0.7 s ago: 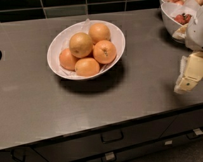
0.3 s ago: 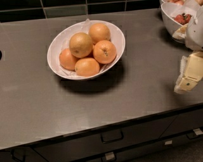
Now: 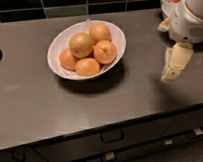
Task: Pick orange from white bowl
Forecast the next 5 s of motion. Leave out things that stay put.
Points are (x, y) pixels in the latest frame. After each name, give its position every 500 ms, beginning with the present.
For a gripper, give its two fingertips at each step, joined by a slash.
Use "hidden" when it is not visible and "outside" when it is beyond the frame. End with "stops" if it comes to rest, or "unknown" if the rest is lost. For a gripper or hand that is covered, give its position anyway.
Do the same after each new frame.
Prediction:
robot gripper: (165, 81)/(159, 29) (147, 68)/(138, 20) (141, 64)/(130, 16) (130, 59)/(116, 11) (122, 56)/(105, 9) (115, 54)/(96, 9) (108, 52)/(87, 9) (103, 53)/(83, 16) (96, 52)/(80, 23) (91, 52)/(77, 27) (87, 53)/(72, 28)

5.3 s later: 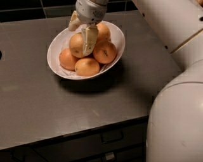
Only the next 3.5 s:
yellowish orange: (81, 45) (81, 45) (81, 45) (81, 45) (81, 45) (81, 45) (78, 42) (75, 39)
robot gripper: (86, 54)/(71, 30) (86, 56)/(72, 32) (86, 58)/(71, 35) (85, 60)/(72, 37) (85, 60)/(73, 39) (84, 59)/(74, 40) (82, 55)/(72, 37) (79, 52)/(69, 34)

